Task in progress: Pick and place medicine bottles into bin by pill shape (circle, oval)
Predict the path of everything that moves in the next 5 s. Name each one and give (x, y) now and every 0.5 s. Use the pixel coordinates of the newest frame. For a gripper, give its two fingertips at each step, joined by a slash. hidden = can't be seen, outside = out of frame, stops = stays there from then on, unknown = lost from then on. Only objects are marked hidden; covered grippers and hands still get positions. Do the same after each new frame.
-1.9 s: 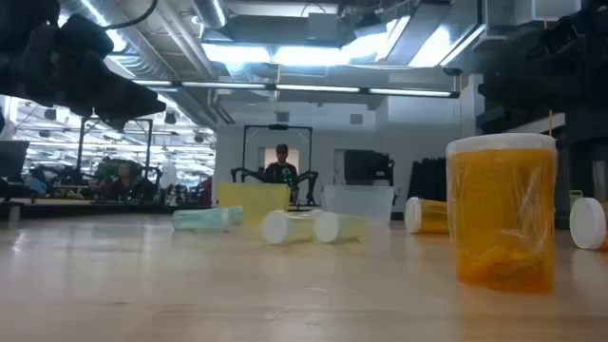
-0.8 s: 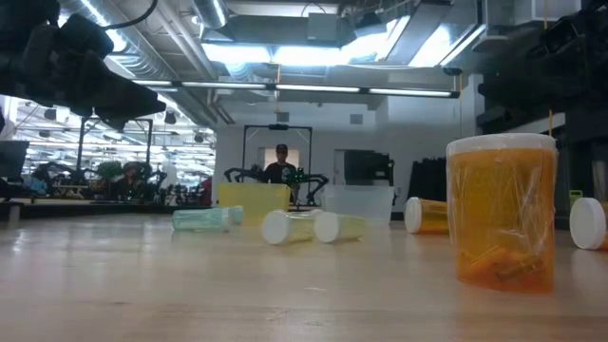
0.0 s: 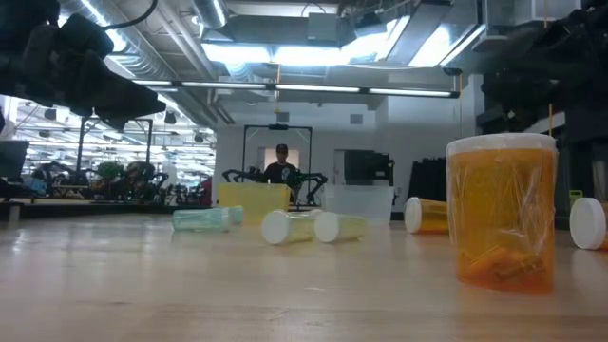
robot's right gripper: (500, 64)/(477, 88) (489, 101)/(471, 125) (469, 58)/(461, 80) (488, 75)/(481, 95) (496, 123)/(487, 139) (590, 137)/(573, 157) (590, 142)/(575, 157) (584, 142)/(575, 158) outside/(583, 176) outside/(598, 213) outside/(577, 234)

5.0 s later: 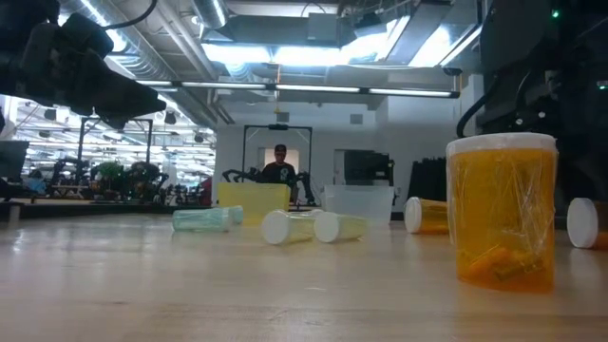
orange pill bottle with white cap: (599, 223) (493, 171) (388, 118) (357, 148) (346, 192) (341, 208) stops
orange pill bottle with white cap: (432, 216) (432, 216) (432, 216) (432, 216) (432, 216) (432, 216) (432, 216) (432, 216) (432, 216) (403, 164) (368, 138)
robot's right gripper: outside/(577, 234) (534, 222)/(530, 218) (355, 103)/(363, 104) (339, 146)/(350, 148) (335, 138)/(352, 144) (423, 100)/(430, 118) (437, 114)/(434, 125) (440, 199)/(429, 193) (433, 229)/(423, 220) (393, 168)/(390, 162) (339, 126)/(347, 126)

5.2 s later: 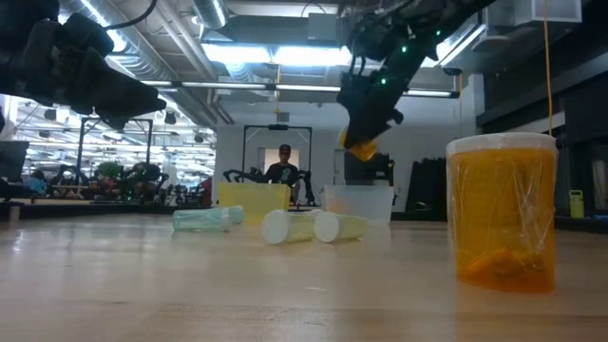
orange pill bottle with white cap: (357, 143) (357, 188) (358, 207) (360, 207) stops
robot's right gripper: (345, 143)/(353, 143) (348, 148)/(362, 149) (391, 120)/(400, 131) (547, 90)/(533, 108) outside outside outside outside outside outside (522, 252)/(540, 249)

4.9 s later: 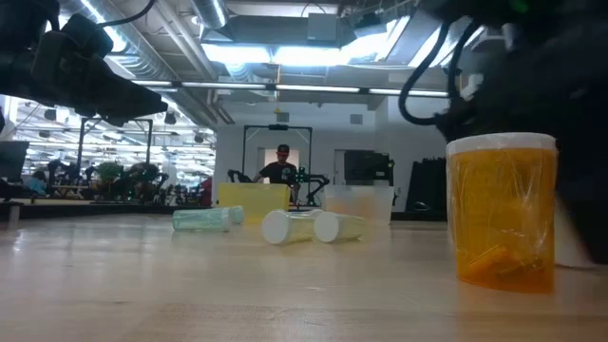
orange pill bottle with white cap: (581, 233) (432, 216) (421, 214) (421, 214) (421, 214) (422, 214) (423, 214) (398, 196) (357, 152) (355, 196) (357, 210)
robot's right gripper: (555, 259)/(572, 258) (479, 219)/(496, 208) (449, 152)/(447, 139) (442, 166)/(432, 163) (439, 181)/(431, 182) (430, 198)/(416, 196) (421, 223)/(413, 219) (402, 212)/(404, 210) (342, 147)/(349, 145) (344, 151)/(356, 151) (466, 146)/(469, 149)

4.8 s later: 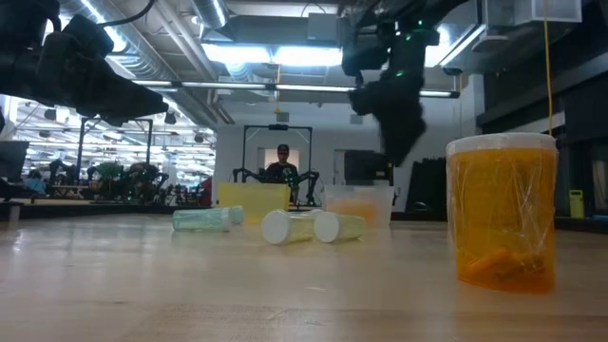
taped orange pill bottle: (503, 212) (503, 212) (503, 212) (496, 211) (489, 211) (462, 198) (401, 156) (363, 140) (365, 183) (366, 198) (367, 201)
robot's right gripper: (386, 155)/(396, 161) (531, 129)/(516, 133) (594, 115)/(528, 148) (552, 220)/(479, 224) (509, 207)/(441, 214) (476, 205)/(423, 206) (384, 137)/(372, 128) (351, 133)/(356, 128) (350, 137)/(362, 135) (359, 142)/(371, 140) (374, 156)/(382, 163)

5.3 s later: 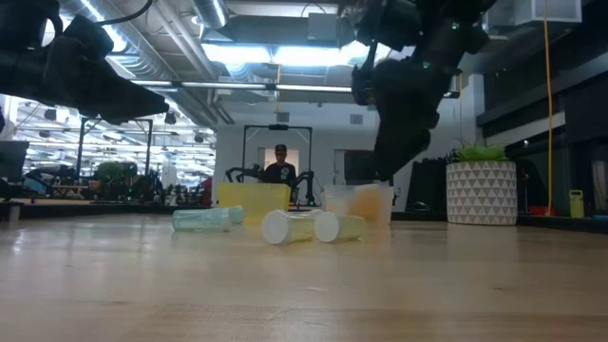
teal pill bottle: (221, 216) (221, 216) (221, 216) (221, 216) (221, 216) (223, 214) (226, 212) (248, 154) hidden hidden hidden
robot's left gripper: (168, 108)/(165, 102) (172, 79)/(170, 62) (173, 76)/(172, 58) (198, 149)/(207, 143) (215, 193)/(225, 192) (208, 219)/(217, 222) (218, 214)/(222, 216) (255, 152)/(259, 152) (248, 156)/(257, 154) (230, 164)/(235, 160) (211, 156)/(209, 156)

